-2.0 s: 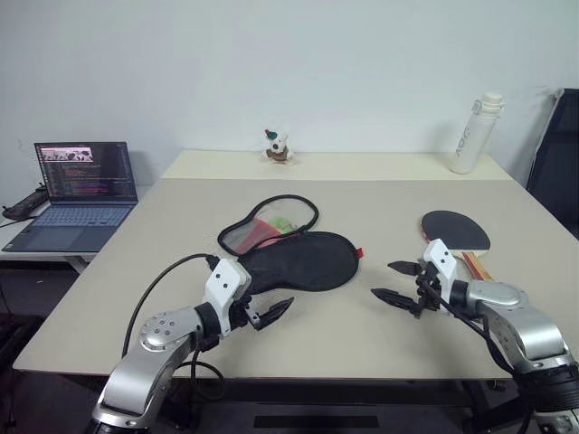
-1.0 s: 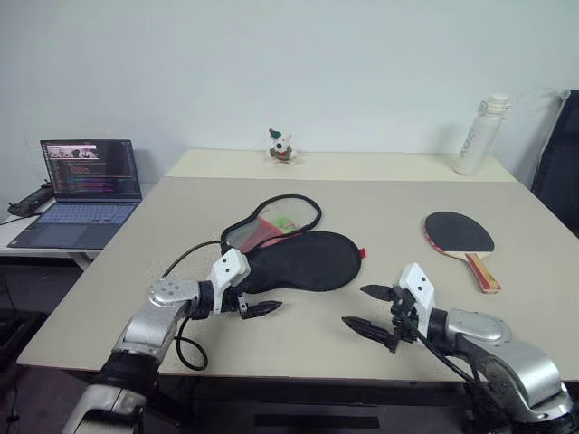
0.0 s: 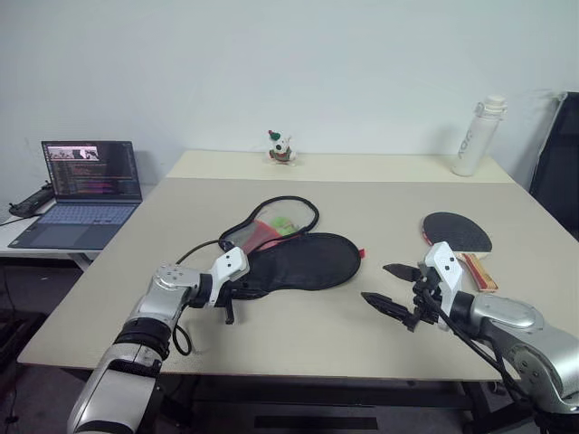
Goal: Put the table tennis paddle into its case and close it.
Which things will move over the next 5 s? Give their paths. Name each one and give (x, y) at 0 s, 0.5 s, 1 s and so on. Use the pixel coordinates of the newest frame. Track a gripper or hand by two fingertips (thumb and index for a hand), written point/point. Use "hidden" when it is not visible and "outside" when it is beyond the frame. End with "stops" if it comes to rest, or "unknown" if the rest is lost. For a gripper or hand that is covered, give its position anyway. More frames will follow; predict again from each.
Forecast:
black and red paddle case: (289, 247) (341, 254) (349, 255) (346, 256) (344, 253) (334, 266) (354, 273) (352, 262) stops
table tennis paddle: (459, 242) (466, 245) (454, 241) (454, 241) (450, 240) stops
green plush zipper charm: (281, 225) (312, 228) (315, 229) (314, 229) (310, 229) (311, 233) (312, 238) stops
left gripper: (270, 293)/(267, 290) (348, 298)/(345, 294) (332, 312)/(326, 296) (282, 307)/(277, 292) (277, 312)/(274, 295) (286, 315)/(284, 295) (292, 320)/(291, 300) (295, 320)/(293, 300) (298, 320)/(295, 300) (304, 309)/(301, 290) (322, 267)/(317, 248)
right gripper: (360, 293)/(382, 267) (373, 290)/(395, 264) (377, 288)/(398, 269) (350, 297)/(366, 283) (326, 287)/(337, 278) (337, 303)/(340, 298) (397, 305)/(400, 299) (399, 285)/(401, 277) (400, 277)/(405, 259) (425, 255)/(438, 231) (436, 258)/(455, 243)

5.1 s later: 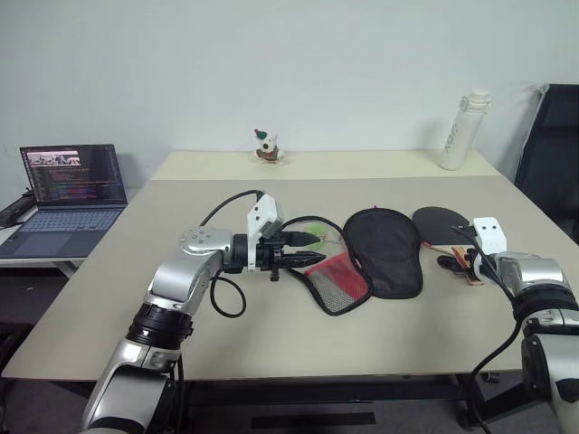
black and red paddle case: (350, 259) (350, 259) (349, 258) (346, 258) (346, 258) (346, 258) (346, 258) (347, 258) (360, 255) (381, 244) (385, 248)
table tennis paddle: (447, 237) (454, 231) (449, 225) (395, 224) (379, 233) (379, 237) (376, 242) (380, 243) (387, 244) stops
left gripper: (327, 257)/(321, 239) (318, 259)/(313, 243) (311, 265)/(305, 248) (310, 267)/(304, 250) (311, 263)/(305, 247) (308, 262)/(301, 246) (297, 259)/(289, 245) (275, 262)/(273, 259) (303, 252)/(301, 249) (358, 212)/(356, 209) (360, 210)/(359, 208)
right gripper: (437, 259)/(458, 247) (449, 253)/(464, 245) (450, 247)/(458, 241) (397, 248)/(405, 242) (382, 257)/(391, 251) (379, 258)/(391, 249) (365, 250)/(388, 227) (360, 247)/(383, 225) (368, 252)/(394, 229) (403, 246)/(429, 228) (419, 245)/(447, 235)

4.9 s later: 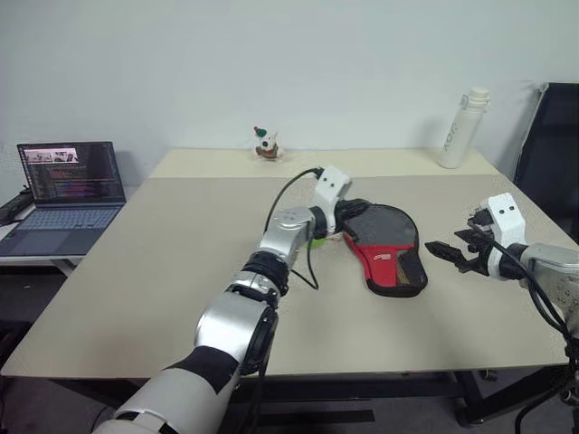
black and red paddle case: (385, 248) (382, 248) (373, 247) (362, 250) (346, 270) (330, 291) (322, 304) (325, 307) (330, 307) stops
table tennis paddle: (387, 244) (383, 244) (374, 244) (363, 246) (347, 265) (331, 284) (323, 296) (326, 298) (331, 298) stops
green plush zipper charm: (315, 237) (312, 237) (307, 236) (298, 239) (285, 247) (273, 256) (267, 260) (269, 260) (274, 259) stops
left gripper: (371, 204)/(369, 202) (324, 231)/(322, 229) (303, 247)/(302, 244) (300, 258)/(299, 255) (297, 280)/(296, 277) (294, 303)/(293, 299) (292, 318)/(291, 315) (293, 319)/(291, 316) (289, 310)/(286, 306) (275, 272)/(268, 264) (278, 258)/(253, 246)
right gripper: (424, 244)/(453, 232) (400, 248)/(427, 244) (387, 256)/(411, 252) (375, 263)/(384, 260) (358, 285)/(365, 283) (340, 306)/(346, 306) (333, 320)/(337, 320) (341, 323)/(349, 320) (352, 319)/(376, 304) (316, 289)/(338, 268) (307, 302)/(327, 279)

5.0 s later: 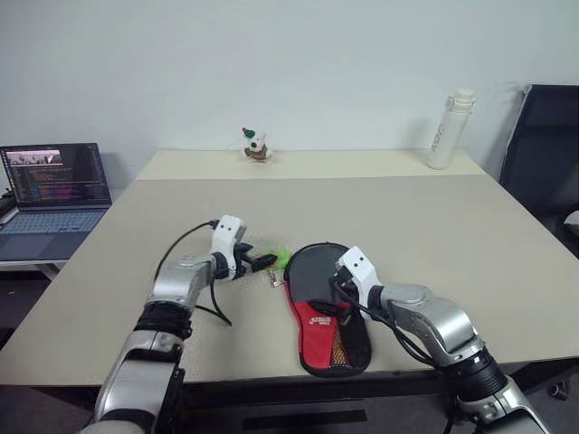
green plush zipper charm: (274, 259) (277, 259) (280, 259) (287, 240) (304, 232) (323, 237) hidden hidden (374, 254) stops
white handheld controller: hidden hidden hidden hidden hidden (18, 188) (45, 195) (35, 220) hidden hidden hidden
left gripper: (278, 258)/(253, 246) (279, 263)/(266, 254) (280, 265)/(277, 261) (287, 244)/(283, 241) (304, 236)/(300, 233) (328, 242)/(324, 239) (351, 248)/(349, 245) (369, 258)/(366, 253) (363, 236)/(351, 228) (342, 237)/(327, 226) (329, 289)/(322, 268)
right gripper: (307, 302)/(327, 279) (304, 296)/(325, 275) (300, 286)/(320, 269) (302, 295)/(320, 277) (308, 300)/(327, 280) (307, 310)/(326, 289) (304, 320)/(324, 299) (301, 319)/(322, 298) (304, 318)/(326, 294) (345, 303)/(368, 277) (386, 277)/(405, 252)
human hand: outside outside outside outside outside (19, 168)/(27, 168) (50, 175)/(69, 184) (31, 199)/(61, 204) (0, 197)/(19, 188) outside outside

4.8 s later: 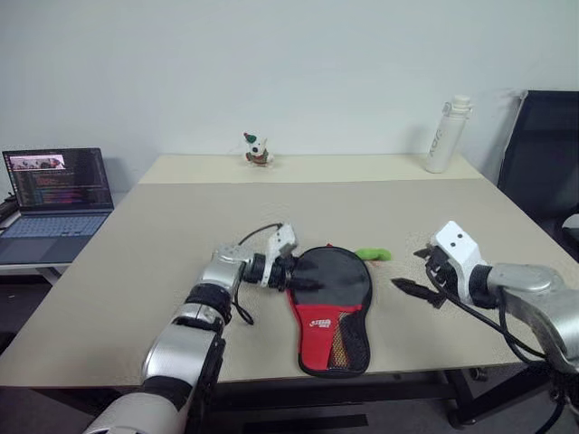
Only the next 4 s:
green plush zipper charm: (373, 255) (373, 254) (373, 253) (382, 256) (400, 293) (400, 359) (390, 404) (385, 407) (385, 376)
left gripper: (326, 286)/(318, 266) (335, 294)/(328, 272) (343, 300)/(337, 277) (348, 302)/(343, 278) (352, 303)/(347, 280) (356, 304)/(351, 281) stops
right gripper: (391, 279)/(413, 253) (378, 273)/(393, 250) (370, 265)/(377, 248) (387, 261)/(390, 256) (405, 302)/(408, 296) (403, 377)/(407, 369) (395, 423)/(398, 414) (394, 430)/(391, 409) (389, 427)/(383, 373)

